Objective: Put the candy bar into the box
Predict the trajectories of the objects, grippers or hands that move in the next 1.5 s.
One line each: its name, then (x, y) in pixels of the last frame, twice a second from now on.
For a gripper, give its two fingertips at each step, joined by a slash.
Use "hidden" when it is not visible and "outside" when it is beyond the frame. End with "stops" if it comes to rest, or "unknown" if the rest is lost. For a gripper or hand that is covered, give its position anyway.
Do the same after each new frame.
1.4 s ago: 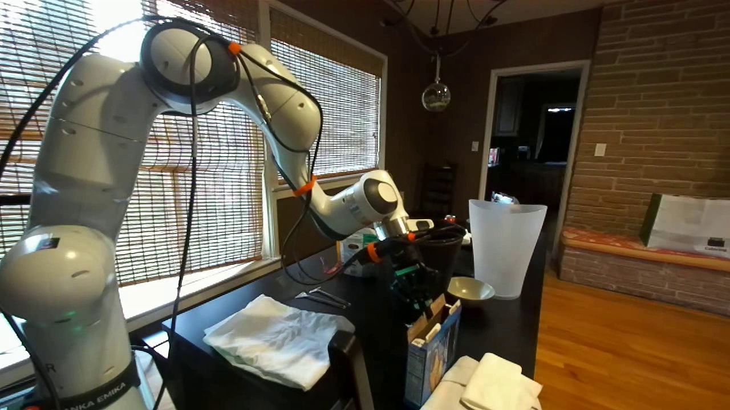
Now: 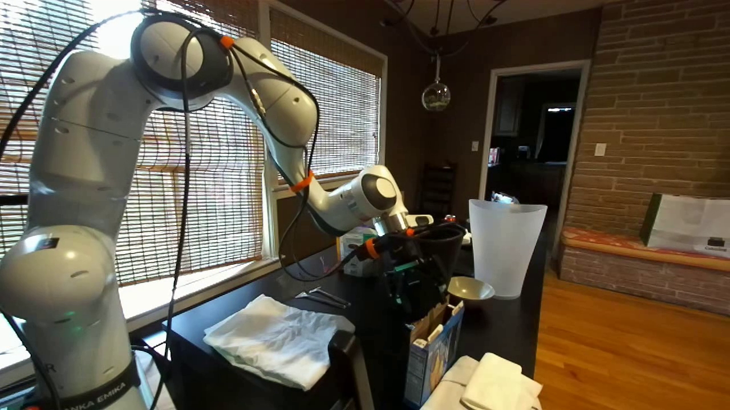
gripper: (444, 302)/(412, 312) (453, 282)/(420, 290) (450, 271)/(415, 274) (458, 260)/(422, 264)

